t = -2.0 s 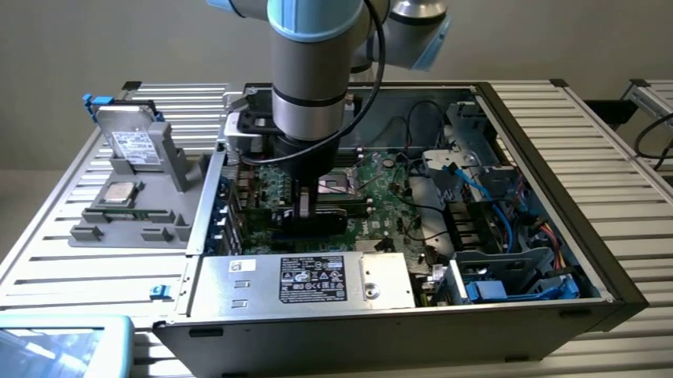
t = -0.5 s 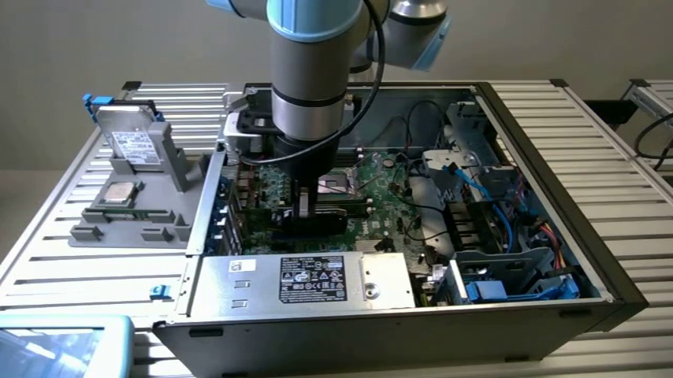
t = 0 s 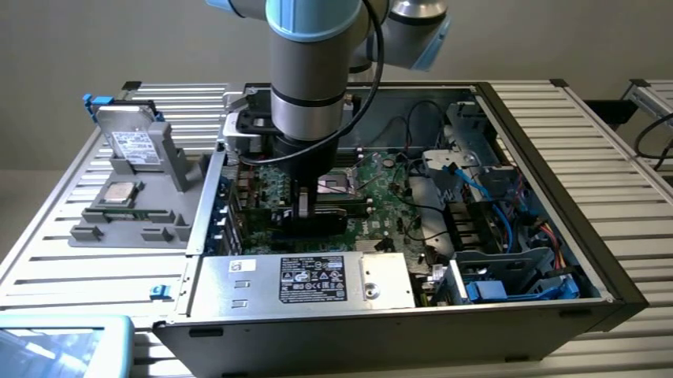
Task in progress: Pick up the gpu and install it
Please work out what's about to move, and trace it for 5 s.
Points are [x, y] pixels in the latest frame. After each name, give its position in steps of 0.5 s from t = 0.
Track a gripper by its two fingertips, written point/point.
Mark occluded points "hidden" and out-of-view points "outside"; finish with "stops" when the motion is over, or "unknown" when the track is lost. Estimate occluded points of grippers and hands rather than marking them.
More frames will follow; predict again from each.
gripper: [301, 217]/[301, 227] [301, 217]/[301, 227] [301, 217]/[301, 227] [301, 217]/[301, 227] [301, 217]/[301, 227] [301, 216]/[301, 226] [301, 214]/[301, 228] [300, 207]/[300, 221] [300, 197]/[299, 212] [299, 188]/[299, 203] [299, 188]/[299, 203]

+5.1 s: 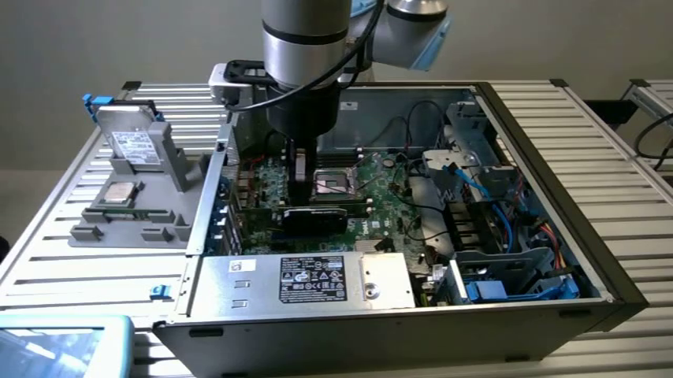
gripper: [299, 188]/[299, 203] [299, 188]/[299, 203] [299, 190]/[299, 200] [299, 196]/[299, 196] [290, 198]/[290, 199] [293, 199]/[293, 200] [291, 202]/[291, 203] [291, 204]/[291, 205] stops

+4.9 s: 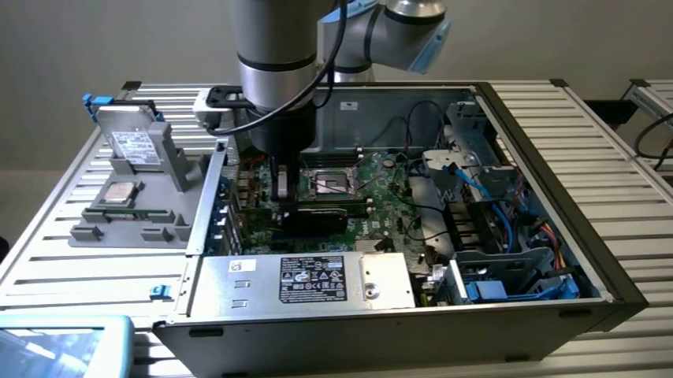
gripper: [289, 207]/[289, 208] [288, 208]/[288, 209] [288, 208]/[288, 210] [288, 209]/[287, 210] [287, 209]/[287, 210] [289, 202]/[289, 203] [301, 201]/[301, 201] [308, 203]/[308, 204] [308, 204]/[308, 205] stops

